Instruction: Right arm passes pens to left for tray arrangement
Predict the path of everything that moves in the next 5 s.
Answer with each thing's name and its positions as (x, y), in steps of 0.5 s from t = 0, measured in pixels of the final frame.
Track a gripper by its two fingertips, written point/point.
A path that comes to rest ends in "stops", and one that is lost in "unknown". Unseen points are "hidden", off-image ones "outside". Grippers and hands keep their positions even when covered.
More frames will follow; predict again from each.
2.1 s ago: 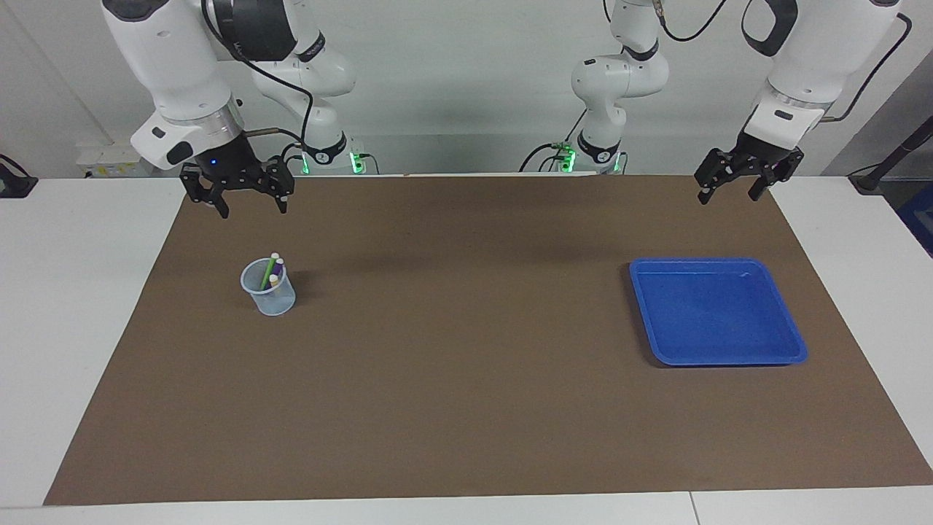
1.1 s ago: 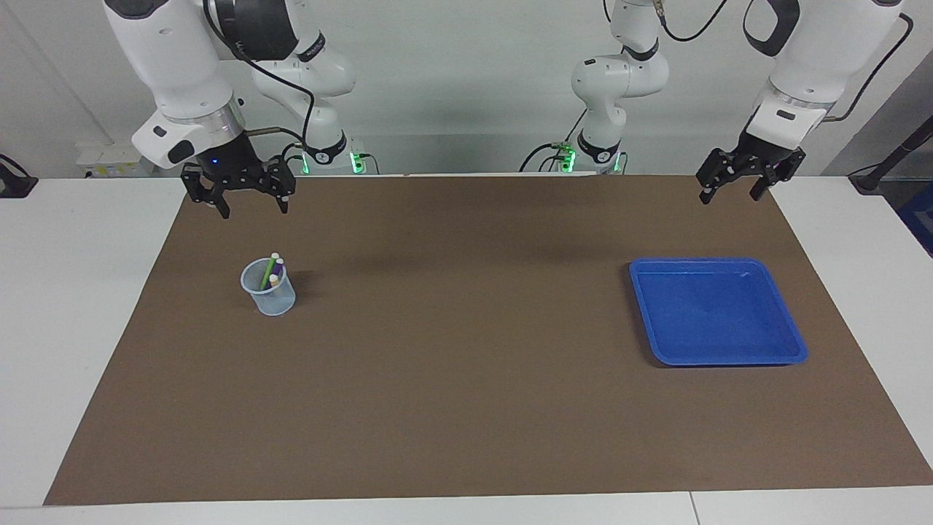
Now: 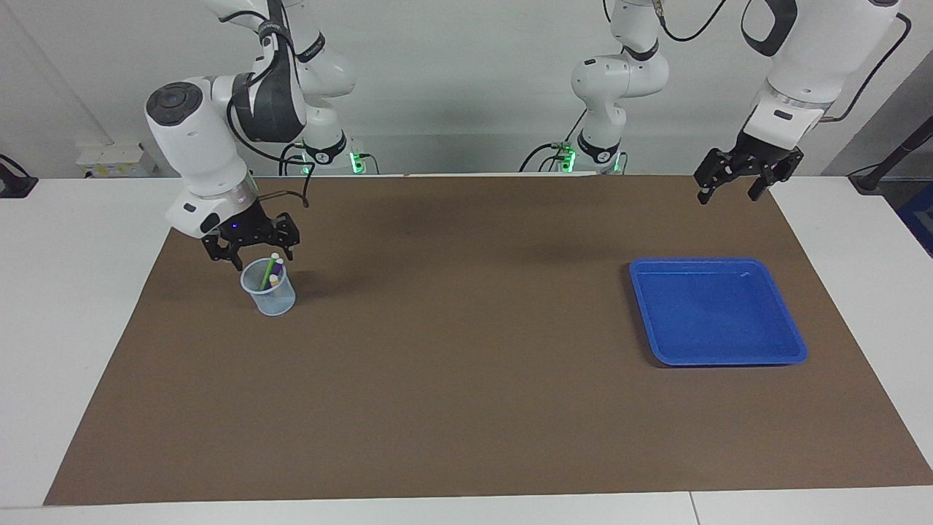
yellow pen: (273, 290) (273, 290) (273, 290) (271, 278) (268, 258) (317, 246) (393, 248) (461, 242) (493, 239) stops
robot's left gripper: (705, 200)/(752, 196) (702, 200)/(748, 196) (659, 205)/(703, 200) (628, 206)/(664, 201) (596, 219)/(622, 209) (569, 226)/(579, 212) (542, 230)/(536, 214) (519, 233)/(505, 217) (506, 244)/(490, 228) (502, 246)/(494, 238) (502, 246)/(494, 239)
robot's right gripper: (242, 268)/(289, 259) (253, 288)/(284, 281) (263, 290)/(287, 284) (272, 287)/(280, 286) (259, 264)/(267, 261) (304, 246)/(313, 244) (374, 249)/(382, 248) (441, 240)/(447, 241) (474, 236)/(479, 237) stops

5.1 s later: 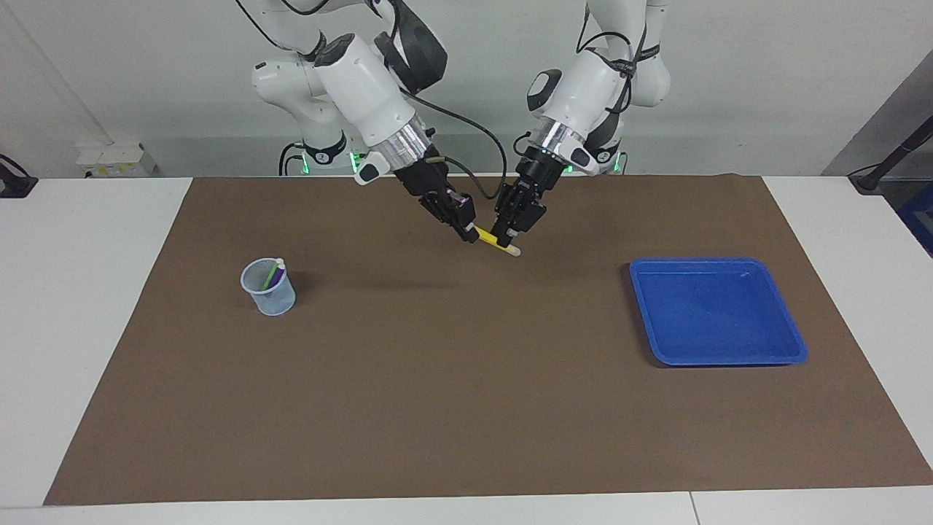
yellow pen: (494, 241) (494, 242) (496, 244) (496, 244) (504, 248) (541, 250) (604, 243) (653, 246) (683, 260) (679, 284) (673, 301)
robot's left gripper: (502, 246)/(494, 239) (499, 249)/(490, 242) (497, 251)/(492, 248) (497, 252)/(493, 248) (502, 258)/(499, 254) (540, 259)/(542, 256) (597, 249)/(603, 247) (660, 246)/(667, 245) (678, 263)/(685, 263) (672, 289)/(680, 288) (668, 307)/(675, 307)
robot's right gripper: (469, 239)/(475, 240) (468, 240)/(473, 241) (468, 240)/(473, 241) (468, 240)/(473, 241) (439, 234)/(467, 238) (337, 239)/(382, 234) (272, 259)/(317, 246) (254, 275)/(286, 267) (260, 274)/(289, 269) (264, 274)/(286, 271) (267, 275)/(282, 273)

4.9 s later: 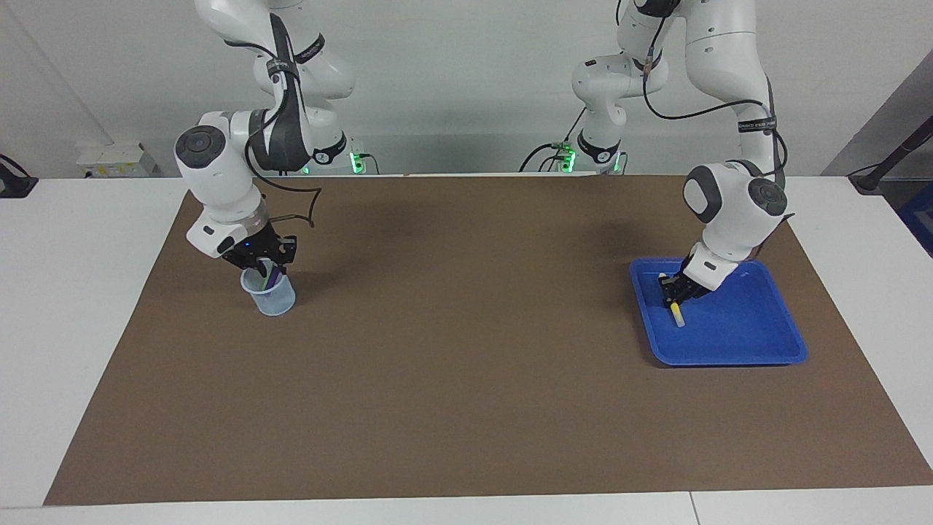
robot's left gripper: (668, 306)/(675, 306) (665, 308)/(678, 307) (659, 306)/(689, 305) (663, 297)/(695, 293) (659, 278)/(689, 270) (657, 265)/(690, 255) (663, 262)/(695, 251) (665, 261)/(697, 249) (666, 260)/(698, 248) (669, 257)/(698, 243) (657, 250)/(686, 235)

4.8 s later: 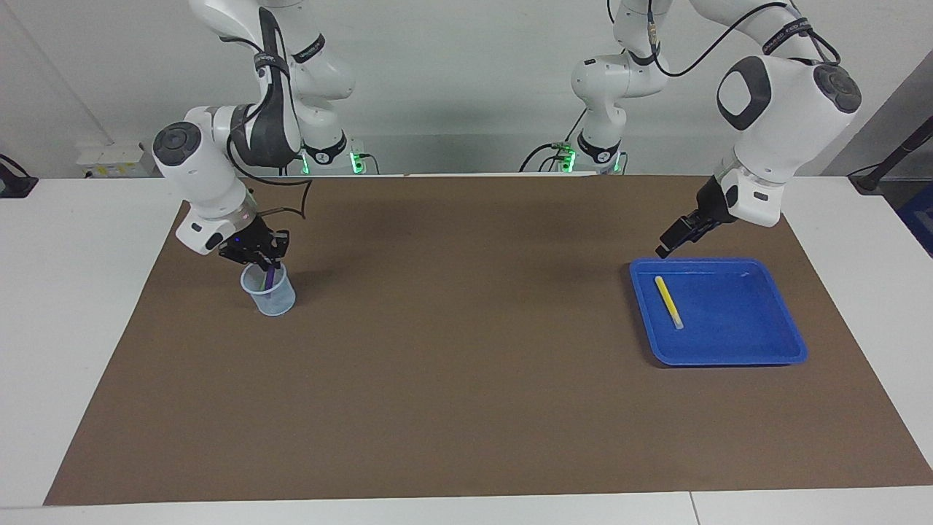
purple pen: (270, 277) (261, 276) (251, 265) (252, 256) (311, 252) (398, 258) (465, 258) (492, 249) stops
robot's left gripper: (663, 254)/(691, 239) (658, 248)/(686, 234) (657, 248)/(685, 234) (641, 246)/(667, 229) (626, 236)/(644, 216) (597, 249)/(596, 226) (565, 254)/(545, 230) (537, 251)/(518, 228) (514, 256)/(499, 231) (512, 256)/(495, 232) (497, 266)/(481, 242)
robot's right gripper: (267, 269)/(278, 267) (254, 269)/(263, 267) (243, 266)/(252, 263) (236, 241)/(246, 238) (298, 236)/(307, 234) (383, 241)/(390, 241) (455, 236)/(460, 236) (477, 226)/(482, 227) stops

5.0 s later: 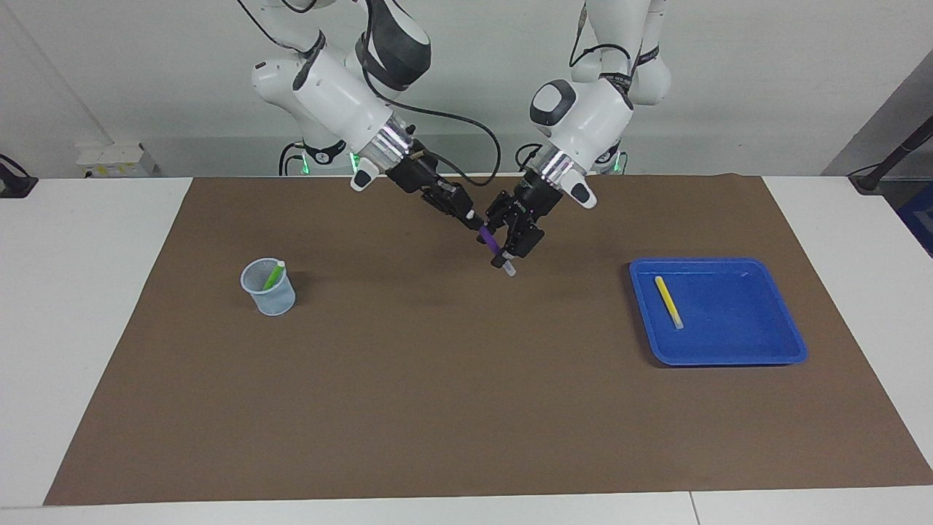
purple pen: (494, 248) (494, 248) (494, 248) (494, 248) (493, 243) (493, 242) (518, 240) (552, 237) (610, 233) (679, 239) (713, 251)
robot's left gripper: (496, 266)/(481, 243) (490, 263)/(481, 250) (490, 261)/(479, 244) (486, 254)/(477, 240) (483, 250)/(480, 245) (482, 249)/(479, 244) (482, 246)/(481, 241) (538, 238)/(540, 235) (598, 230)/(604, 228) (672, 230)/(680, 230) (710, 242)/(717, 241)
robot's right gripper: (476, 227)/(480, 227) (476, 226)/(480, 227) (476, 226)/(480, 227) (476, 226)/(480, 227) (475, 226)/(479, 227) (473, 225)/(481, 226) (448, 224)/(476, 225) (368, 232)/(408, 230) (285, 251)/(323, 242) (271, 262)/(305, 253) (261, 268)/(292, 258)

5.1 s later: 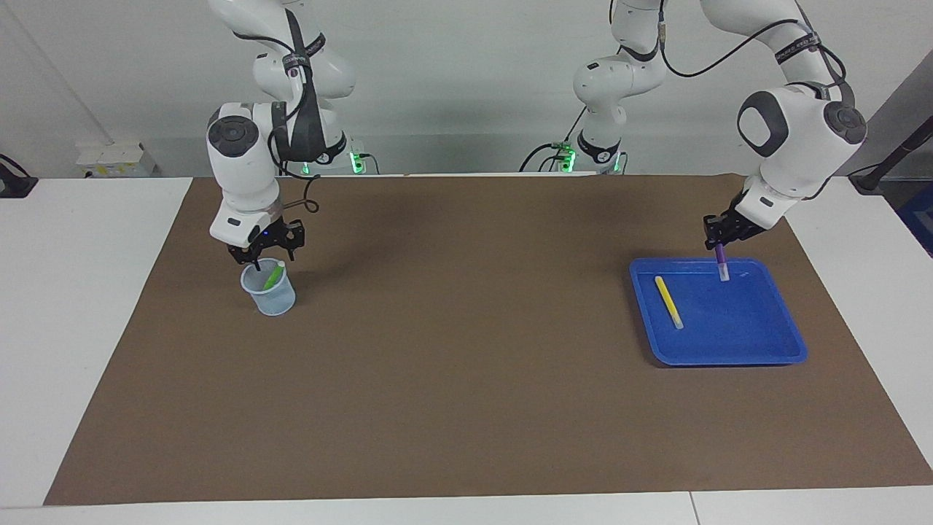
purple pen: (720, 254) (722, 273) (716, 290) (709, 302) stops
robot's left gripper: (710, 248)/(718, 247) (711, 267)/(718, 267) (705, 286)/(713, 285) (700, 299)/(707, 298) (692, 299)/(715, 298) (692, 291)/(728, 289) (682, 282)/(719, 277) (643, 265)/(676, 252) (634, 250)/(656, 233) stops

